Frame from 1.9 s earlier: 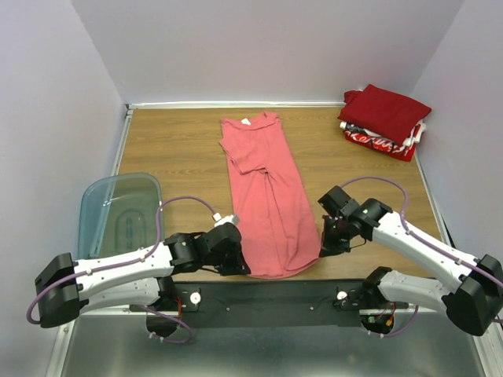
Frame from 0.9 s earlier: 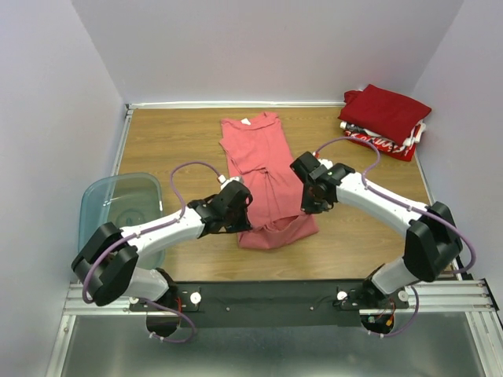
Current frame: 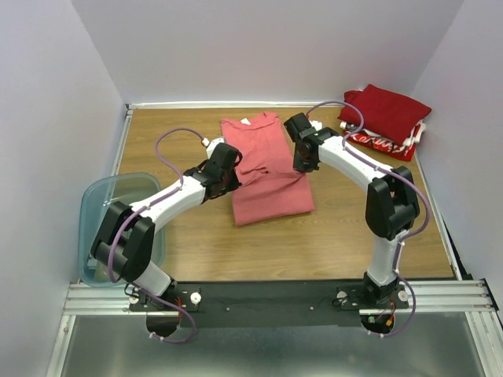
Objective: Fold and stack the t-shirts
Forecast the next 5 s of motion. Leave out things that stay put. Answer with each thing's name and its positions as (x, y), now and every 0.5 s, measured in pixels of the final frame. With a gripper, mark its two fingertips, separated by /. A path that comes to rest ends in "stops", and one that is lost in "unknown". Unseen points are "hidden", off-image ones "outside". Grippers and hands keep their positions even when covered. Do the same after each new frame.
pink t-shirt: (266, 171) (265, 168) (265, 168) (265, 168) (265, 168) (265, 168) (265, 168) (265, 168) (266, 170) (270, 180) (273, 189)
robot's left gripper: (235, 183)/(235, 183) (234, 173)/(234, 173) (220, 169)/(242, 162) (225, 208)/(248, 203) (227, 220)/(249, 214) (225, 224)/(246, 218) (228, 226)/(244, 220) (231, 224)/(242, 220) (237, 219)/(240, 218) (238, 217)/(238, 217) (250, 221)/(250, 221)
robot's right gripper: (303, 171)/(303, 171) (301, 166)/(301, 166) (288, 155)/(309, 156) (301, 185)/(320, 187) (307, 203)/(319, 205) (306, 205)/(312, 205) (307, 205)/(307, 205) (307, 205)/(307, 205) (306, 205)/(306, 205) (307, 204)/(307, 204) (318, 206)/(318, 206)

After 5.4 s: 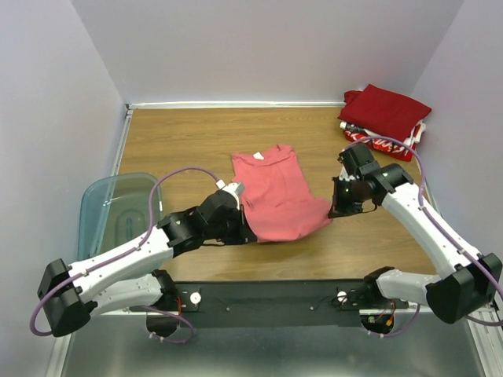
pink t-shirt: (277, 197) (279, 208) (281, 209) (281, 206) (281, 201) (277, 194) stops
robot's left gripper: (256, 239)/(256, 239) (265, 265)/(265, 265) (257, 244)/(257, 244) (245, 221)/(245, 221) (240, 208)/(240, 208) (212, 168)/(234, 159) (212, 186)/(234, 181) (222, 197)/(241, 194) (235, 198)/(245, 196) (243, 196)/(248, 195) (245, 195)/(249, 195)
robot's right gripper: (331, 216)/(331, 216) (337, 211)/(337, 211) (328, 194)/(328, 194) (318, 176)/(318, 176) (310, 169)/(310, 169) (290, 142)/(310, 145) (299, 154)/(317, 159) (304, 168)/(319, 173) (300, 176)/(313, 181) (292, 178)/(304, 183) (283, 183)/(291, 185)

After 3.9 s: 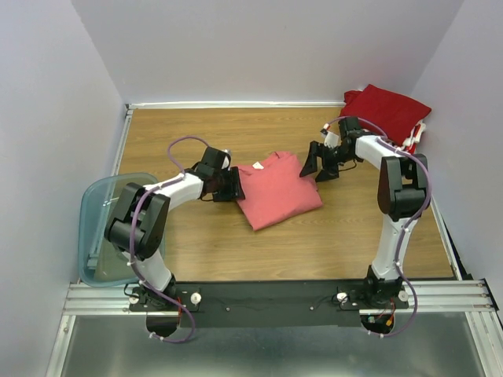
pink t-shirt: (275, 190) (275, 191) (276, 191) (277, 187) (286, 152) (309, 122) (341, 101) (361, 92) (375, 93) (383, 99) (388, 101)
robot's left gripper: (232, 199)/(244, 197) (242, 196)/(247, 196) (245, 195)/(249, 195) (243, 192)/(261, 189) (227, 176)/(247, 173) (225, 194)/(244, 191) (224, 201)/(243, 196) (224, 200)/(243, 195) (224, 202)/(244, 196) (225, 202)/(244, 197) (225, 194)/(245, 190)
robot's right gripper: (301, 175)/(315, 180) (295, 177)/(307, 183) (285, 181)/(293, 184) (284, 184)/(284, 184) (295, 142)/(295, 142) (315, 109)/(315, 109) (349, 91)/(349, 91) (378, 81)/(378, 81) (395, 86)/(395, 86) (400, 95)/(407, 99) (428, 81)/(451, 95)

